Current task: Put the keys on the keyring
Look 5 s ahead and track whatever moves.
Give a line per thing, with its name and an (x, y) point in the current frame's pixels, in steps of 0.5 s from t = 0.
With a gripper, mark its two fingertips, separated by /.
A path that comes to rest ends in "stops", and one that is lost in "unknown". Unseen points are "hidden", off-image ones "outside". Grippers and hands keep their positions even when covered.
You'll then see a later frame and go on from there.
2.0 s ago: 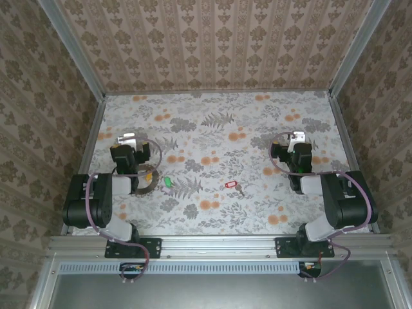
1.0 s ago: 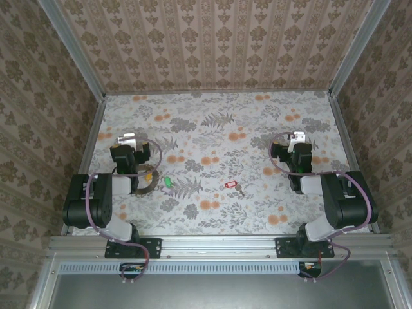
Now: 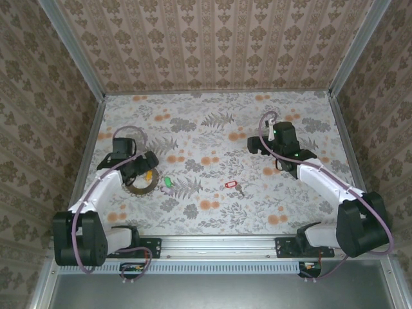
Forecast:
large metal keyring disc with tags: (142, 180) (160, 178) (178, 177) (192, 176) stops
robot's left gripper: (134, 172)/(153, 162) (155, 178)/(173, 169) (174, 174)/(193, 167) (200, 172)/(217, 167) (169, 160)/(180, 155) (168, 164)/(178, 159) (170, 163)/(179, 158) (170, 162)/(179, 157) (170, 163)/(179, 158) (182, 165)/(191, 165) (197, 171)/(203, 173)
robot's right gripper: (252, 140)/(274, 138) (254, 134)/(277, 132) (258, 134)/(281, 132) (257, 145)/(277, 145) (223, 163)/(234, 159) (208, 171)/(215, 168) (209, 175)/(214, 172) (211, 175)/(214, 173) (214, 179)/(215, 179) (208, 173)/(208, 173) (205, 172)/(206, 172)

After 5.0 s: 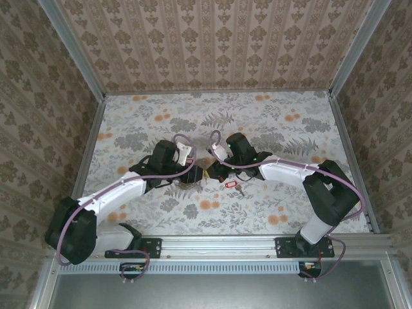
large metal keyring disc with tags: (194, 174) (195, 175) (196, 176) (199, 178) (205, 183) (210, 184) (212, 188) (213, 190) (210, 188) (202, 182) (194, 177)
robot's left gripper: (197, 171)/(203, 173) (200, 173)/(202, 174) (202, 174)/(202, 174) (201, 175)/(202, 175) (206, 174)/(206, 175) (211, 171)/(211, 172) (211, 174)/(211, 174) (211, 176)/(211, 176) (208, 175)/(208, 175) (194, 168)/(195, 169) (183, 163)/(183, 164)
robot's right gripper: (205, 172)/(206, 172) (205, 172)/(205, 172) (205, 172)/(206, 172) (207, 166)/(209, 164) (218, 169)/(221, 164) (218, 175)/(218, 172) (213, 178)/(213, 174) (213, 179)/(213, 175) (223, 175)/(227, 166) (242, 186)/(250, 183) (235, 183)/(240, 181)

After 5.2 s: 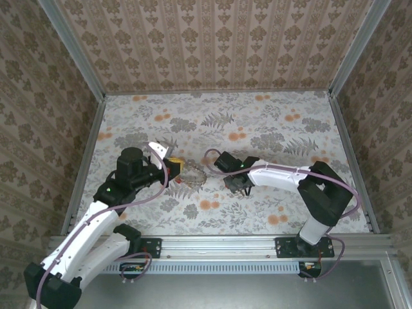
key with red tag: (235, 187) (235, 187) (235, 187) hidden hidden hidden hidden (220, 187) (219, 187) (218, 187) hidden
robot's right gripper: (235, 183)/(240, 181) (236, 186)/(241, 183) (234, 187)/(240, 183) (229, 187)/(235, 183) (229, 186)/(235, 183) (231, 187)/(234, 185) (232, 186)/(232, 186) (222, 187)/(222, 187) (219, 191)/(219, 191) (218, 192)/(223, 188) (217, 195)/(223, 188)

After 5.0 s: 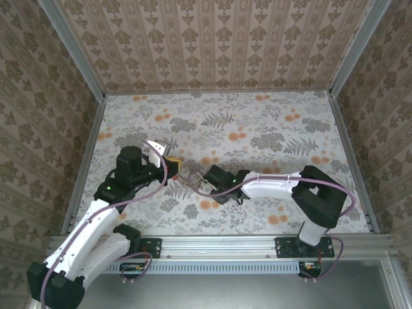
large metal keyring disc with tags: (190, 175) (188, 174) (195, 180) (201, 186) (206, 192) stops
robot's left gripper: (180, 162)/(180, 162) (178, 161)/(178, 161) (177, 161)/(177, 161) (184, 164)/(184, 165) (199, 178)/(199, 178) (197, 177)/(197, 177) (200, 182)/(200, 183) stops
robot's right gripper: (217, 194)/(223, 188) (219, 193)/(222, 189) (221, 191)/(221, 191) (213, 189)/(214, 189) (213, 187)/(213, 186) (219, 189)/(219, 189) (214, 184)/(214, 184) (209, 183)/(209, 183) (207, 183)/(207, 182) stops

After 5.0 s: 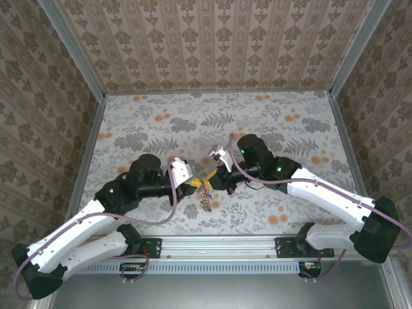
large metal keyring disc with tags: (204, 194) (202, 197) (204, 196) (209, 200) (203, 202) (200, 198) (213, 187) (210, 192) (209, 194) (210, 196) (210, 198)
key with red tag: (205, 190) (205, 192) (207, 194) (205, 196) (207, 196) (206, 194) (216, 189) (214, 193) stops
robot's left gripper: (200, 184)/(200, 184) (200, 183)/(200, 183) (201, 184)/(201, 184) (204, 185)/(204, 185) (203, 185)/(203, 185) (204, 181)/(204, 181) (199, 168)/(202, 178) (207, 173)/(209, 183) (210, 174)/(211, 183) (211, 183)/(211, 183) (206, 181)/(206, 181)
robot's right gripper: (205, 182)/(205, 182) (207, 186)/(210, 179) (214, 179)/(217, 169) (209, 186)/(209, 175) (206, 192)/(205, 183) (207, 184)/(207, 183) (217, 177)/(217, 176) (214, 183)/(214, 182) (213, 185)/(213, 184) (214, 184)/(214, 184) (211, 186)/(212, 179)

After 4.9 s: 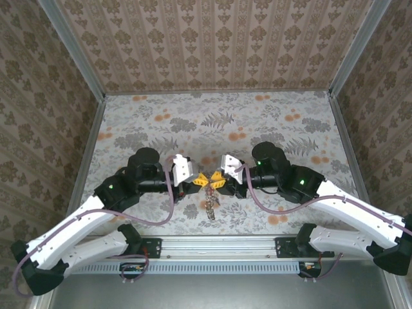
large metal keyring disc with tags: (210, 198) (210, 197) (209, 188) (208, 193) (208, 194) (208, 194) (209, 193) (202, 190) (215, 193) (205, 192) (204, 194)
key with red tag: (212, 194) (219, 194) (212, 188) (212, 190) (214, 191) (216, 190) (219, 189) (206, 185) (212, 190) (211, 188) (209, 192)
robot's left gripper: (207, 182)/(207, 182) (209, 182)/(209, 183) (208, 178)/(208, 178) (207, 177)/(207, 178) (207, 177)/(207, 178) (209, 171)/(210, 177) (209, 177)/(209, 178) (203, 178)/(203, 179) stops
robot's right gripper: (211, 185)/(212, 179) (212, 183)/(212, 182) (214, 187)/(216, 176) (212, 181)/(213, 171) (208, 181)/(209, 177) (211, 175)/(211, 174) (212, 178)/(212, 177) (213, 181)/(214, 176) (213, 180)/(213, 178) (212, 183)/(214, 173) (211, 180)/(213, 172)

